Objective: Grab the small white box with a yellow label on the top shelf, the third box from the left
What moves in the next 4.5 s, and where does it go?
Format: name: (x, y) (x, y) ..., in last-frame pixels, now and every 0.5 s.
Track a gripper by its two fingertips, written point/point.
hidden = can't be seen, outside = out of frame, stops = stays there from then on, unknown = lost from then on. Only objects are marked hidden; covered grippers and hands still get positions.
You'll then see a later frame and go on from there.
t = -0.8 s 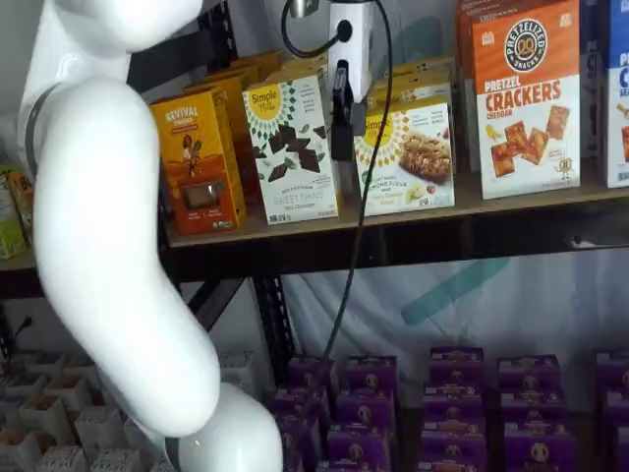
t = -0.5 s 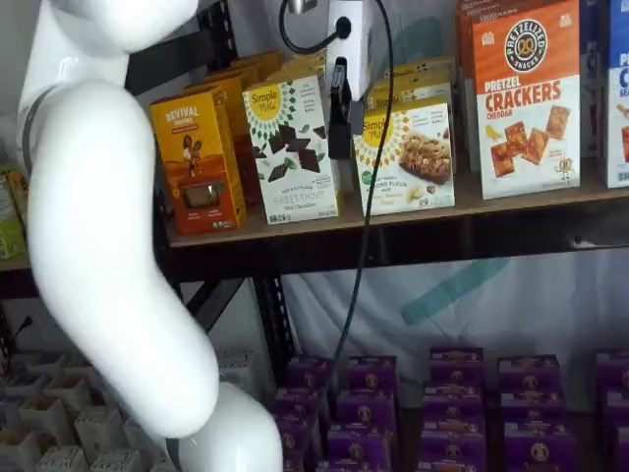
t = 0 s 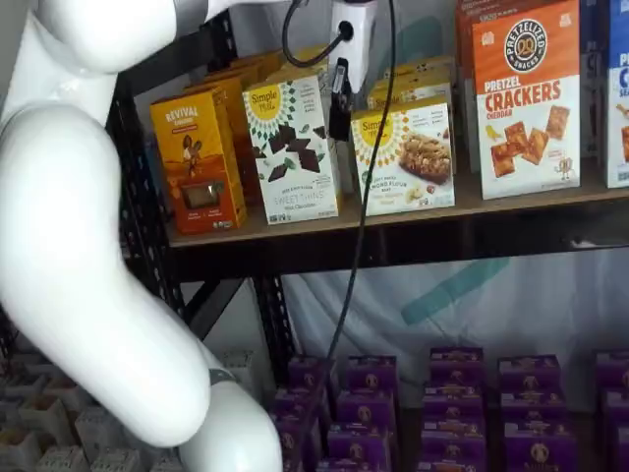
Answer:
white and yellow almond flour bar box: (404, 156) (404, 156) (404, 156) (404, 156) (404, 156) (404, 156) (402, 156) (399, 157) (386, 163) (371, 171)
gripper: (340, 137)/(355, 96) (368, 132)/(379, 93) (378, 144)/(387, 114) (379, 150)/(387, 125) (383, 147)/(390, 125) (384, 148)/(390, 130) (385, 149)/(389, 135) (381, 147)/(385, 136) (369, 145)/(373, 136) (347, 163)/(352, 153)

